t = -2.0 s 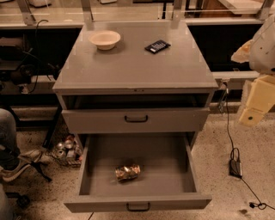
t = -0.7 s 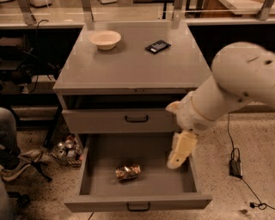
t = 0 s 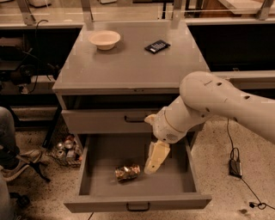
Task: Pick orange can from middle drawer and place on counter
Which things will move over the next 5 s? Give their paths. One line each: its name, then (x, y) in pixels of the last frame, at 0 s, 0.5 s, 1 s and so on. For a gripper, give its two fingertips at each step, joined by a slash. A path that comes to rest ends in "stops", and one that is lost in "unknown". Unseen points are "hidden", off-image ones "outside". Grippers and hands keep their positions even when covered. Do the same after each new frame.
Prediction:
orange can: (128, 172) (128, 172) (128, 172) (128, 172) (128, 172) (128, 172) (128, 172) (128, 172) (126, 172) (125, 172) (130, 167)
robot gripper with yellow fingers: (147, 172)/(145, 120) (149, 180)/(147, 131) (148, 186)/(148, 141) (139, 186)/(141, 146) (128, 185)/(133, 148) (127, 187)/(132, 149) (126, 188)/(132, 151) (125, 190)/(130, 154) (124, 188)/(128, 161) (125, 184)/(128, 164) (130, 178)/(133, 160)

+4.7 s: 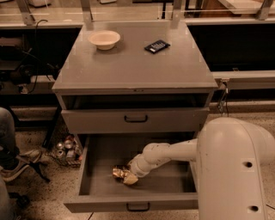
orange can: (125, 172) (132, 165) (139, 158) (145, 152) (156, 147) (165, 131) (171, 117) (177, 99) (177, 76) (167, 63) (156, 57)
robot gripper with yellow fingers: (125, 183)/(128, 165) (132, 176)/(135, 158) (140, 169)/(143, 150) (147, 164)/(150, 144) (156, 160)/(159, 138) (166, 144)/(169, 121) (172, 131)/(176, 107) (179, 115)/(183, 89) (178, 92)/(181, 68) (169, 78)/(171, 56) (158, 71)/(161, 51)

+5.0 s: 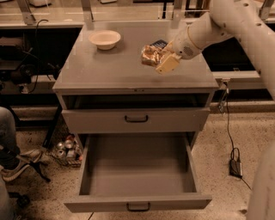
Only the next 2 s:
orange can: (156, 57) (148, 57) (144, 59) (141, 62) (139, 65)
robot gripper with yellow fingers: (158, 71)/(161, 51) (150, 71)/(153, 51) (146, 72)/(150, 50) (143, 74)/(149, 49) (141, 76)/(149, 47)

